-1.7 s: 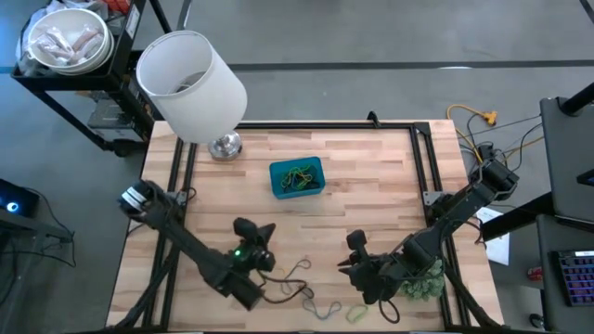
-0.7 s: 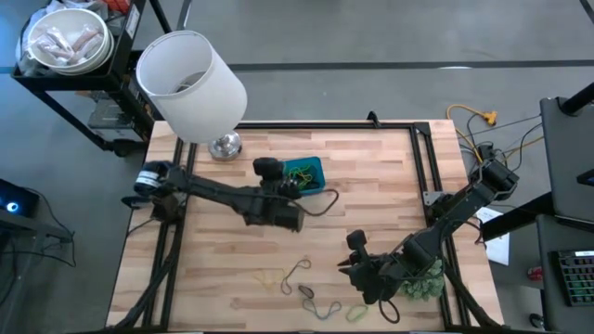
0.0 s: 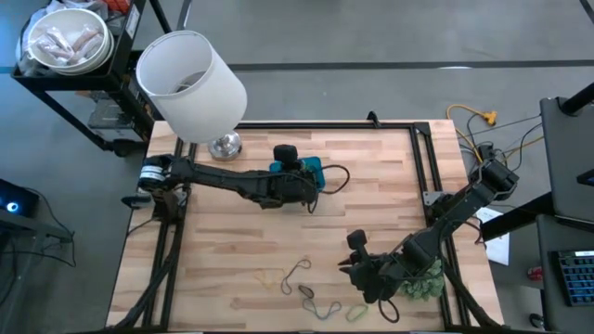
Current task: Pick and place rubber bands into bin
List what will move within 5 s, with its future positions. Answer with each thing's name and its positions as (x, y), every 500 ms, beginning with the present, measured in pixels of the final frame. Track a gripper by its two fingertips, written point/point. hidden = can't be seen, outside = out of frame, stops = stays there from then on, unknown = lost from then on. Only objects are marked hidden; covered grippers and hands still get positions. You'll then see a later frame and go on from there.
robot's left gripper: (299, 158)/(299, 158) (293, 168)/(293, 168) (294, 171)/(294, 172) (289, 170)/(290, 176) (278, 192)/(279, 200) (260, 213)/(261, 221) stops
robot's right gripper: (340, 268)/(339, 264) (340, 267)/(339, 264) (341, 267)/(340, 264) (339, 268)/(338, 265) (331, 285)/(330, 282) (312, 291)/(310, 288) (304, 289)/(303, 286) stops

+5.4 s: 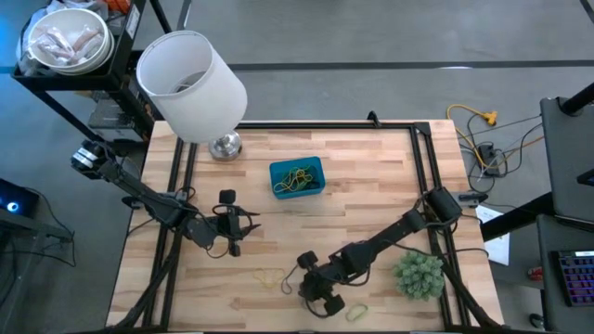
black rubber band: hidden hidden hidden hidden hidden (290, 240) hidden hidden hidden hidden (304, 180)
robot's left gripper: (259, 215)/(260, 222) (259, 215)/(260, 223) (259, 215)/(260, 222) (259, 215)/(260, 222) (259, 215)/(260, 222) (259, 215)/(260, 223) (259, 215)/(260, 223) (259, 215)/(260, 223) (259, 215)/(260, 223) (259, 215)/(260, 223) (263, 235)/(262, 243)
robot's right gripper: (307, 293)/(306, 291) (310, 296)/(305, 287) (309, 292)/(305, 284) (304, 283)/(304, 283) (300, 278)/(300, 278) (294, 236)/(294, 236) (296, 181)/(296, 181) (302, 166)/(302, 166) (308, 165)/(308, 165) (306, 172)/(307, 167) (306, 211)/(305, 205)

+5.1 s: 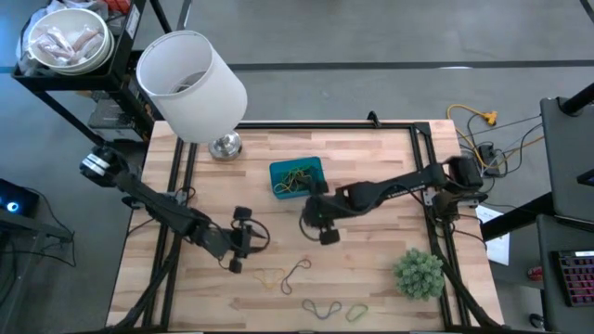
robot's left gripper: (266, 238)/(265, 246) (264, 252)/(263, 260) (262, 264)/(261, 271) (258, 262)/(257, 269) (257, 269)/(257, 269) (256, 271)/(256, 274) (252, 271)/(252, 274) (249, 268)/(249, 271) (249, 267)/(249, 267) (253, 266)/(253, 266) (264, 252)/(264, 252)
robot's right gripper: (310, 218)/(309, 212) (319, 242)/(317, 238) (325, 258)/(324, 255) (334, 261)/(333, 257) (348, 259)/(347, 255) (351, 264)/(350, 260) stops

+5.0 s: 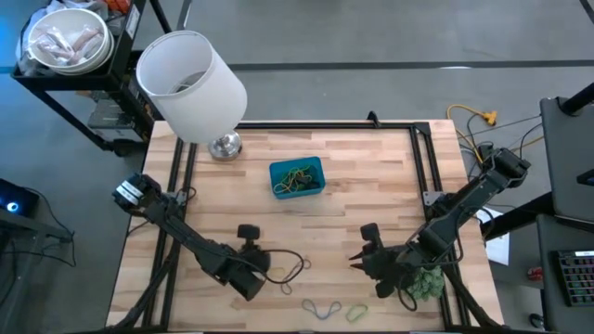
yellow rubber band: (271, 270) (272, 238) (275, 213) (289, 187) (296, 179) (300, 176) (298, 178) (299, 179) (298, 180) stops
robot's left gripper: (264, 252)/(264, 252) (271, 228)/(271, 228) (273, 203)/(273, 203) (288, 180)/(288, 180) (299, 157)/(299, 157) (294, 161)/(294, 161) (290, 176)/(290, 176) (289, 177)/(289, 177) (288, 173)/(289, 179) (286, 176)/(288, 182) (288, 165)/(290, 171)

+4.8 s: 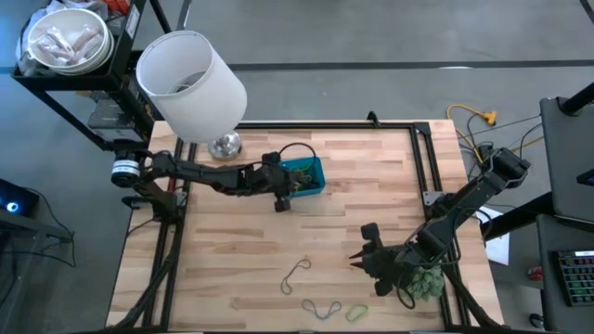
light green rubber band: (357, 313) (357, 313) (357, 313) (357, 313) (357, 313) (357, 313) (357, 313) (356, 313) (343, 305) (329, 280) (321, 264)
robot's left gripper: (294, 176)/(295, 182) (286, 173)/(287, 179) (289, 186)/(290, 192) (288, 220)/(287, 226) (286, 227)/(285, 233) stops
robot's right gripper: (351, 263)/(350, 259) (350, 263)/(349, 259) (348, 265)/(347, 261) (351, 281)/(350, 277) (355, 310)/(353, 306) (353, 310)/(352, 306) (354, 307)/(353, 303) (355, 307)/(354, 305) (344, 301)/(344, 301) (329, 285)/(329, 285) (315, 241)/(315, 241)

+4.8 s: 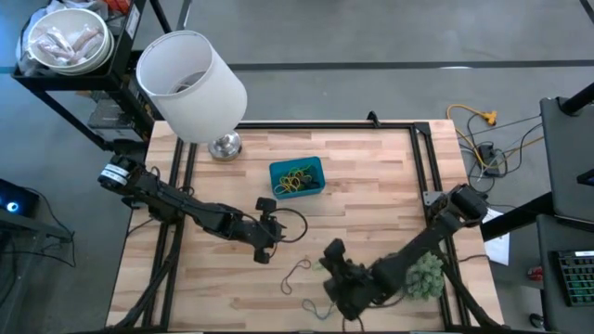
light green rubber band: (321, 264) hidden hidden hidden hidden hidden hidden (306, 177) stops
robot's left gripper: (285, 228)/(285, 234) (275, 225)/(274, 232) (261, 228)/(261, 234) (258, 240)/(258, 246) (256, 245)/(255, 251) (256, 244)/(256, 250) (257, 242)/(256, 249) (270, 248)/(269, 254) (279, 260)/(278, 267) (297, 267)/(294, 273) (302, 260)/(300, 266)
robot's right gripper: (321, 260)/(321, 260) (312, 216)/(312, 216) (311, 196)/(311, 196) (306, 177)/(306, 177) (305, 170)/(305, 170) (305, 173)/(305, 172) (305, 175)/(305, 170) (328, 210)/(327, 206) (356, 255)/(355, 251) (363, 268)/(362, 264) (363, 269)/(362, 265)

